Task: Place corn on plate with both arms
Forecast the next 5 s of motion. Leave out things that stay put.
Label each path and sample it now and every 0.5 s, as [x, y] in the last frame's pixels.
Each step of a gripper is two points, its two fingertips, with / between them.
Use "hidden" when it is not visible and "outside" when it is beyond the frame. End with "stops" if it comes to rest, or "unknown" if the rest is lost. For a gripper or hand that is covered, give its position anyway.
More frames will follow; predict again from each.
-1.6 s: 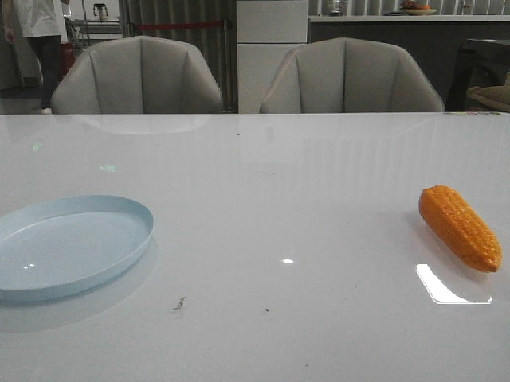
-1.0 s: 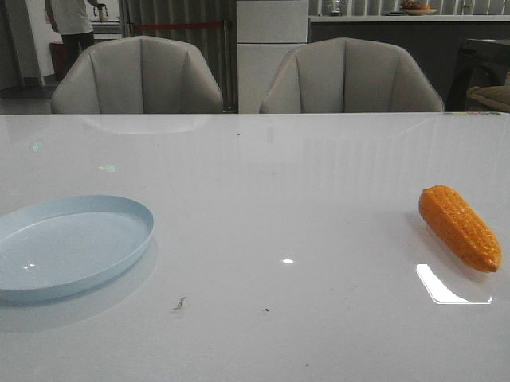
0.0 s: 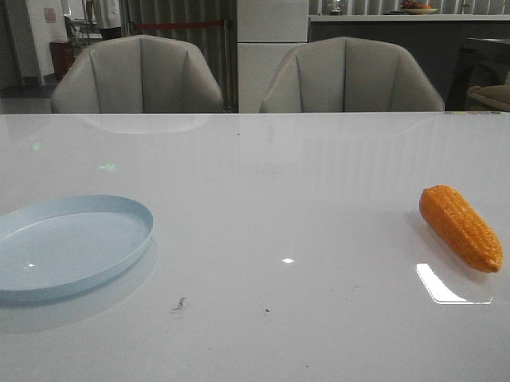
light blue plate: [58, 247] [58, 247] [58, 247] [58, 247] [58, 247] [58, 247] [58, 247] [60, 245] [73, 220] [130, 170] [200, 167]
robot's left gripper: outside outside outside outside outside outside/[7, 220] outside/[13, 247] outside/[1, 260] outside [43, 142]/[53, 140] [161, 180]/[170, 178]

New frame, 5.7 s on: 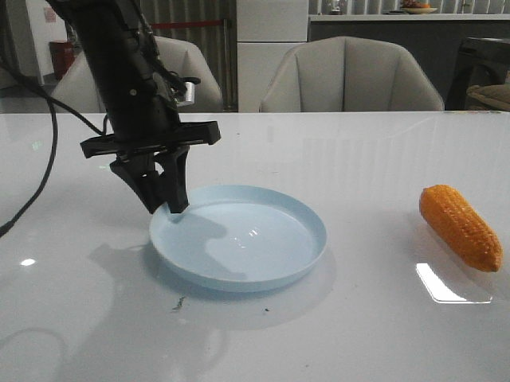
orange corn cob: [460, 228] [460, 228] [460, 228] [460, 228] [460, 228] [460, 228] [460, 228] [464, 228] [466, 220] [434, 176] [361, 199]
robot's left gripper: [164, 219]/[181, 219] [165, 175]/[197, 176] outside outside outside outside stops
robot's right gripper: outside outside outside outside outside [503, 91]/outside [442, 159]/[487, 160] [432, 218]/[476, 219] [426, 232]/[467, 235] [384, 164]/[421, 166] [257, 144]/[295, 145]

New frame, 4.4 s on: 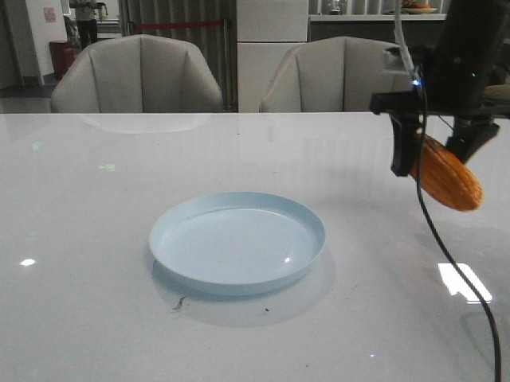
orange corn cob: [444, 173] [371, 196] [297, 219] [253, 231] [259, 227] [267, 225] [273, 224] [277, 224] stops
robot's right gripper: [400, 181]/[438, 183] [269, 141]/[306, 142] [219, 198]/[259, 200] [212, 221]/[261, 224] [259, 76]/[308, 75] outside outside outside stops

